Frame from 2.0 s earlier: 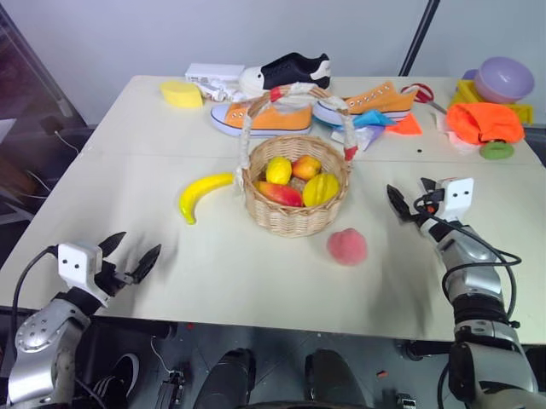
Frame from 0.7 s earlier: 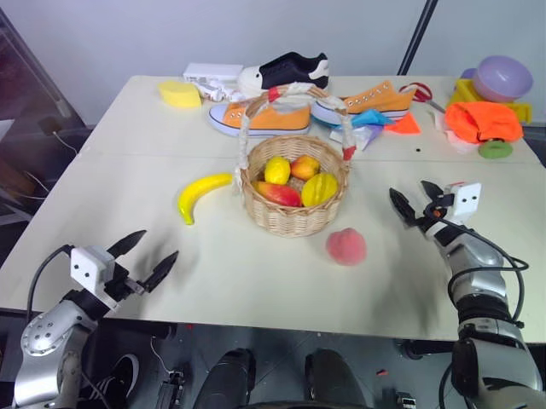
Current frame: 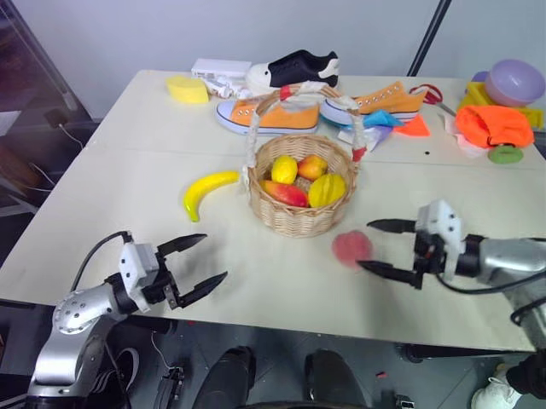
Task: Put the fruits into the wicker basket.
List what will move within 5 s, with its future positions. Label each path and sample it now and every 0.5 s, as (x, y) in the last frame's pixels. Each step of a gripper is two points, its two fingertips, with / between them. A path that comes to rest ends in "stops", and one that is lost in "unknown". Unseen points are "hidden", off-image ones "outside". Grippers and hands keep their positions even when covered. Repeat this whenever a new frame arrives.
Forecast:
pink peach: (352, 249) (352, 249) (352, 251) (342, 239) (336, 241) (330, 250) (328, 220) (327, 183) (310, 159) (300, 174) (298, 177)
left gripper: (207, 235)/(228, 272) (217, 243)/(234, 282) (213, 244)/(233, 281) (213, 240)/(232, 277) (213, 240)/(233, 277) (214, 242)/(234, 279) (214, 241)/(234, 279) (215, 239)/(234, 278) (198, 221)/(221, 253) (159, 184)/(192, 202) (169, 177)/(199, 188)
right gripper: (356, 262)/(366, 224) (343, 248)/(358, 213) (336, 266)/(348, 232) (338, 257)/(348, 234) (333, 258)/(343, 233) (324, 264)/(335, 232) (320, 236)/(334, 205) (316, 201)/(334, 171) (305, 185)/(326, 152) (317, 220)/(334, 179) (315, 244)/(330, 200)

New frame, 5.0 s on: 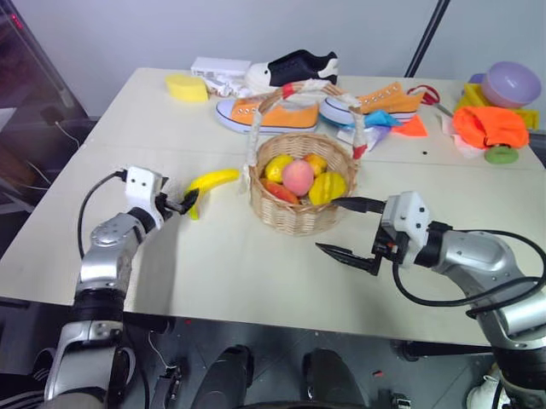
pink peach: (298, 177) (298, 177) (298, 177) (297, 177) (295, 178) (294, 179) (293, 181) (293, 181) (299, 171) (418, 162) (453, 182)
yellow banana: (205, 186) (200, 185) (192, 184) (228, 180) (292, 164) (296, 171) (300, 176) (299, 176) (303, 160) (421, 147) (458, 168)
wicker basket: (303, 175) (303, 175) (303, 175) (302, 174) (300, 174) (300, 173) (299, 173) (298, 173) (308, 162) (438, 147) (473, 169)
yellow lemon: (279, 170) (279, 170) (279, 170) (279, 170) hidden hidden (276, 169) (275, 169) (281, 160) (398, 147) (432, 164)
red mango: (281, 193) (281, 193) (281, 193) (280, 192) (278, 192) (278, 192) (277, 192) (276, 192) (279, 177) (396, 163) (430, 180)
yellow starfruit: (327, 188) (327, 188) (327, 188) (326, 188) (325, 187) (324, 187) (323, 187) (322, 187) (324, 182) (461, 175) (500, 198)
red-yellow pear: (314, 165) (314, 165) (314, 165) (313, 165) (311, 164) (310, 164) (309, 164) (308, 164) (318, 163) (451, 149) (489, 172)
left gripper: (169, 177)/(199, 188) (184, 183)/(209, 192) (176, 186)/(195, 193) (208, 188)/(226, 193) (251, 174)/(271, 181) (218, 177)/(242, 194) (154, 171)/(182, 195) (159, 195)/(185, 218) (171, 187)/(196, 211) (234, 187)/(249, 222) (260, 199)/(266, 237)
right gripper: (315, 244)/(330, 200) (314, 240)/(330, 196) (313, 234)/(329, 190) (337, 216)/(358, 177) (352, 207)/(376, 173) (350, 189)/(380, 163) (347, 164)/(383, 147) (339, 143)/(362, 135) (355, 138)/(369, 138) (508, 129)/(530, 132) outside

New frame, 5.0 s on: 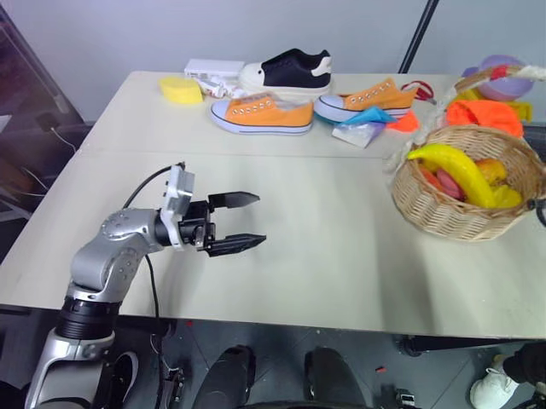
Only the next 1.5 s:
wicker basket: (473, 169) (469, 182) stops
yellow starfruit: (500, 198) (494, 213) stops
red-yellow pear: (489, 172) (485, 189) stops
left gripper: (260, 199)/(266, 237) (256, 196)/(266, 233) (211, 185)/(232, 212) (152, 181)/(184, 193)
right gripper: outside (523, 160)/(544, 167) (406, 192)/(433, 181) (307, 221)/(333, 197)

